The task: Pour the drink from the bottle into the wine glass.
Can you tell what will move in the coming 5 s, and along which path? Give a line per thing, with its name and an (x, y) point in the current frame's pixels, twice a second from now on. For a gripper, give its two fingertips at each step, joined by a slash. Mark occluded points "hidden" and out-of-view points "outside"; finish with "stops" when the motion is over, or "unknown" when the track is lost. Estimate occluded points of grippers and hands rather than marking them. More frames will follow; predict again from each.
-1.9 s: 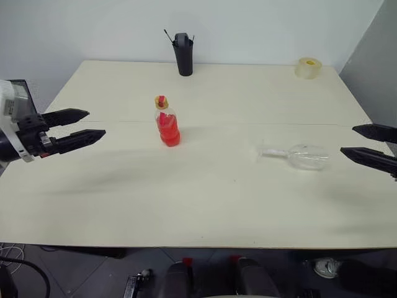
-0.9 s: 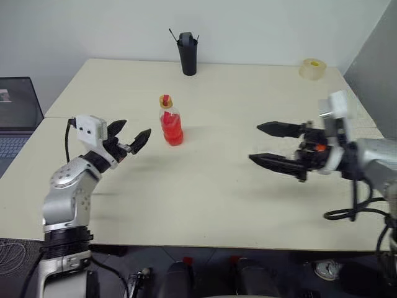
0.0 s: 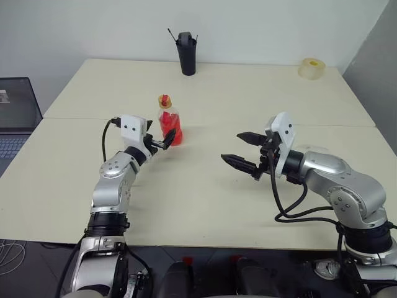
bottle of red drink: (169, 123) (169, 123) (169, 123) (173, 121) (175, 121) (191, 134) (208, 147) (210, 149) (211, 150) (220, 156) (223, 157)
yellow bottle cap with red tape: (163, 101) (163, 101) (163, 101) (170, 98) (172, 97) (189, 111) (208, 125) (212, 127) (212, 129) (222, 135) (226, 136)
left gripper: (153, 120)/(176, 129) (156, 117)/(180, 124) (160, 114)/(184, 120) (167, 113)/(187, 119) (169, 113)/(188, 117) (185, 128)/(204, 135) (203, 142)/(222, 152) (205, 143)/(225, 152) (207, 143)/(226, 152) (219, 148)/(237, 158) (225, 148)/(241, 159)
right gripper: (236, 135)/(221, 156) (237, 133)/(220, 154) (237, 132)/(220, 151) (238, 131)/(221, 150) (241, 127)/(222, 143) (232, 123)/(210, 138) (223, 120)/(199, 133) (223, 118)/(199, 128) (215, 122)/(203, 128) (221, 127)/(214, 139) (224, 127)/(218, 142)

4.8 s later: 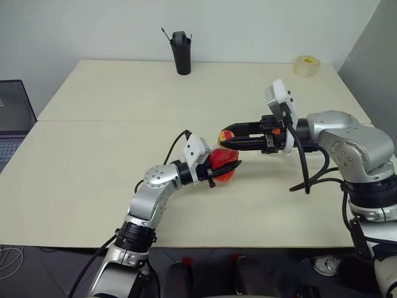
bottle of red drink: (223, 159) (223, 155) (223, 151) (225, 149) (226, 148) (226, 148) (230, 161) (233, 172) (236, 163) (239, 156) (239, 154)
yellow bottle cap with red tape: (226, 138) (226, 133) (226, 129) (228, 126) (229, 127) (229, 127) (234, 141) (239, 154) (241, 144) (242, 136) (243, 135)
left gripper: (225, 150)/(242, 161) (224, 147)/(241, 157) (223, 143)/(239, 154) (224, 141)/(241, 152) (225, 141)/(241, 151) (226, 141)/(242, 151) (233, 154)/(246, 166) (238, 164)/(250, 177) (240, 154)/(253, 167) (241, 148)/(256, 159) (241, 148)/(255, 159)
right gripper: (221, 130)/(220, 143) (228, 124)/(216, 139) (235, 117)/(213, 135) (245, 114)/(217, 129) (242, 114)/(218, 125) (233, 120)/(220, 126) (234, 133)/(227, 143) (234, 145)/(234, 158) (241, 124)/(234, 145) (245, 112)/(227, 135) (246, 118)/(220, 133)

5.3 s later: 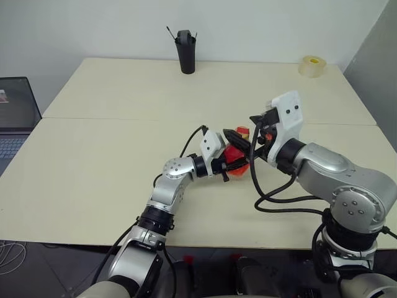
bottle of red drink: (238, 153) (234, 152) (237, 153) (236, 152) (235, 152) (234, 149) (232, 148) stops
yellow bottle cap with red tape: (242, 133) (238, 132) (240, 133) (240, 132) (240, 132) (238, 129) (236, 127) (235, 125) (236, 126) (252, 125) (269, 124)
left gripper: (239, 147)/(254, 158) (236, 143)/(251, 155) (238, 144)/(253, 155) (237, 144)/(252, 155) (237, 143)/(252, 154) (234, 142)/(250, 152) (233, 141)/(247, 151) (231, 139)/(246, 150) stops
right gripper: (249, 117)/(223, 130) (269, 145)/(249, 164) (256, 131)/(236, 150) (246, 114)/(224, 130) (247, 110)/(225, 126) (263, 125)/(244, 145) (236, 114)/(215, 131) (239, 107)/(216, 120) (243, 111)/(221, 125) (257, 114)/(240, 125) (271, 117)/(259, 125)

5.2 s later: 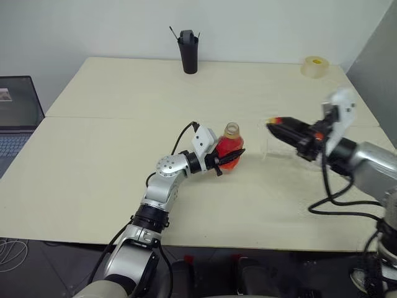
bottle of red drink: (230, 148) (231, 147) (229, 145) (219, 136) (175, 126) (125, 127) (108, 131) (104, 133) stops
yellow bottle cap with red tape: (275, 124) (321, 166) (344, 190) (344, 188) hidden (344, 188) (342, 187) (340, 185) stops
left gripper: (230, 139)/(245, 149) (231, 139)/(246, 149) (230, 136)/(245, 146) (218, 128)/(234, 137) (170, 120)/(188, 125) (116, 120)/(134, 121) (97, 131)/(118, 131) (93, 145)/(119, 145) (102, 165)/(131, 168) (169, 162)/(188, 181) (202, 148)/(216, 176)
right gripper: (277, 118)/(266, 125) (320, 161)/(307, 165) (342, 183)/(325, 186) (343, 172)/(315, 179) (260, 138)/(238, 157) (191, 127)/(174, 152) (180, 130)/(164, 156) (181, 128)/(165, 154) (191, 127)/(175, 153) (236, 143)/(219, 150) (269, 144)/(263, 157)

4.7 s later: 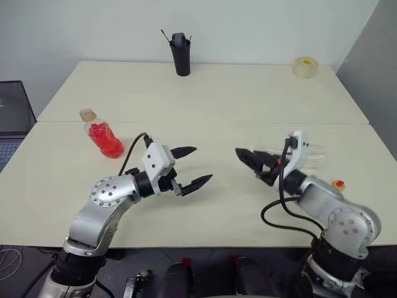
clear wine glass: (293, 154) (293, 154) (293, 154) (292, 154) (290, 147) (275, 128) (227, 118) (201, 141) stops
left gripper: (197, 148)/(213, 175) (205, 147)/(218, 176) (205, 141)/(218, 169) (205, 137)/(218, 164) (202, 137)/(217, 163) (191, 141)/(207, 163) (166, 150)/(184, 168) (156, 153)/(176, 170) (155, 151)/(175, 168) (128, 159)/(153, 169) (101, 150)/(131, 153)
right gripper: (254, 151)/(236, 149) (279, 139)/(281, 162) (275, 137)/(274, 159) (273, 136)/(270, 156) (272, 142)/(270, 150) (254, 134)/(253, 138) (219, 129)/(214, 129) (201, 147)/(194, 154) (202, 136)/(192, 160) (231, 143)/(218, 167) (230, 76)/(217, 108)

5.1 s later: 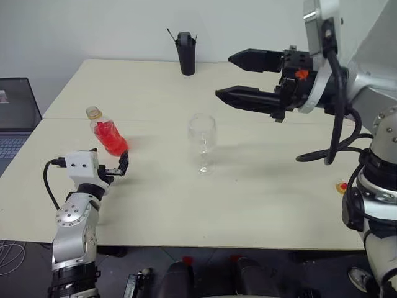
bottle of red drink: (108, 132) (108, 132) (110, 132) (109, 132) (124, 116) (140, 100) (159, 89) (167, 94) (174, 99) stops
left gripper: (96, 148)/(127, 150) (97, 137)/(127, 137) (99, 133)/(128, 133) (99, 131)/(128, 131) (115, 115)/(139, 116) (130, 98)/(151, 101) (150, 86)/(168, 91) (161, 88)/(174, 97) (171, 90)/(179, 104) (179, 90)/(179, 106) (182, 88)/(181, 104)
right gripper: (228, 59)/(215, 92) (223, 69)/(211, 101) (223, 73)/(210, 104) (223, 75)/(209, 107) (243, 94)/(227, 124) (262, 113)/(245, 140) (272, 135)/(253, 161) (275, 139)/(254, 165) (278, 142)/(254, 169) stops

